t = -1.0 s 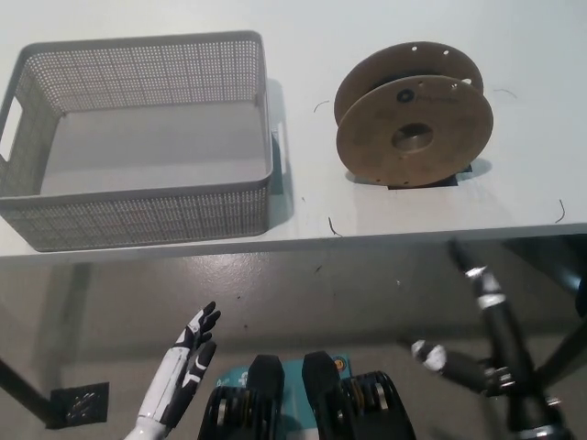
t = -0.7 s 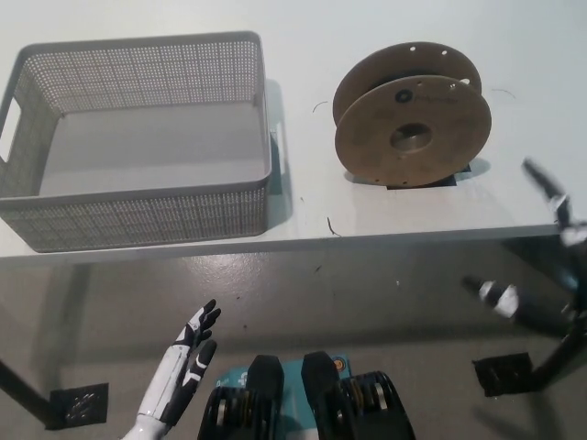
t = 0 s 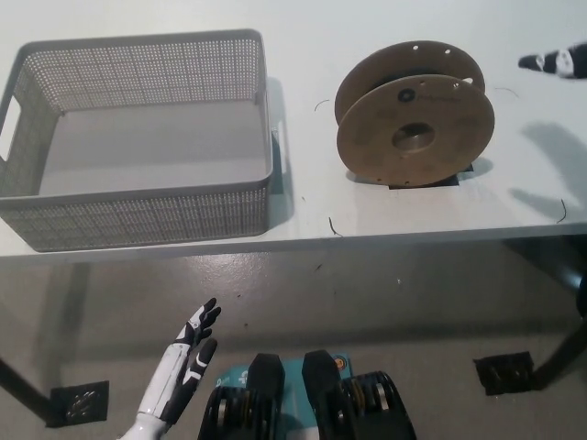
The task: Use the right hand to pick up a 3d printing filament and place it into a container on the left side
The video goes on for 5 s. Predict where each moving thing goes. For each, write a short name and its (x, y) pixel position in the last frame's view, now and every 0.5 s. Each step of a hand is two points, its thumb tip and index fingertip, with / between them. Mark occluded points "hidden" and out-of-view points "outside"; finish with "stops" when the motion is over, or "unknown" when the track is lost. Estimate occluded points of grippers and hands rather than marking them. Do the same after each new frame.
brown cardboard filament spool: (414, 114) (414, 114) (414, 114) (414, 114) (416, 113) (420, 113) (421, 112) (412, 107) (431, 99) (421, 123) (396, 97)
left robot hand: (214, 340)/(215, 299) (215, 347)/(215, 306) (219, 353)/(220, 310) (222, 358)/(224, 314) (221, 361)/(224, 317) (220, 361)/(222, 317) (217, 356)/(219, 312) (217, 350)/(218, 306) stops
right robot hand: (520, 62)/(573, 0) (494, 73)/(508, 0) (463, 53)/(443, 0) (439, 46)/(409, 0) (407, 69)/(378, 3) (411, 102)/(383, 32) (416, 111)/(403, 55) (395, 100)/(406, 56) (434, 71)/(436, 68) (451, 98)/(433, 118) (440, 88)/(399, 107)

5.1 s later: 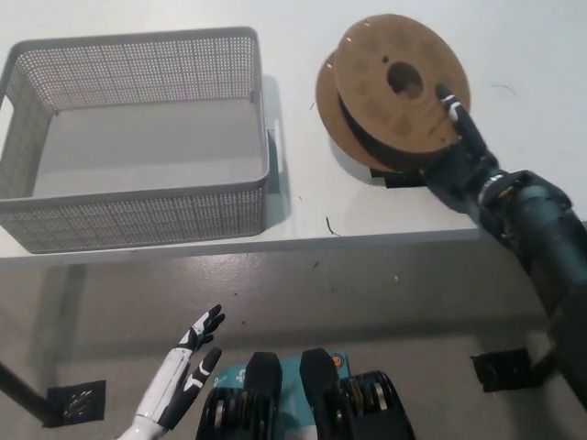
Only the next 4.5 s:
brown cardboard filament spool: (393, 93) (337, 26) (258, 5) (129, 42) (106, 123) (66, 106) (130, 117) (171, 133) stops
left robot hand: (218, 349)/(219, 305) (221, 351)/(222, 307) (225, 354)/(227, 310) (233, 360)/(236, 314) (239, 362)/(241, 314) (243, 363)/(244, 315) (243, 363)/(244, 316) (242, 365)/(243, 320) stops
right robot hand: (438, 87)/(394, 105) (386, 13)/(338, 40) (302, 0)/(261, 6) (165, 3)/(147, 28) (80, 17)/(135, 5) (62, 4)/(115, 0) outside outside (353, 197)/(374, 84) (353, 310)/(384, 190)

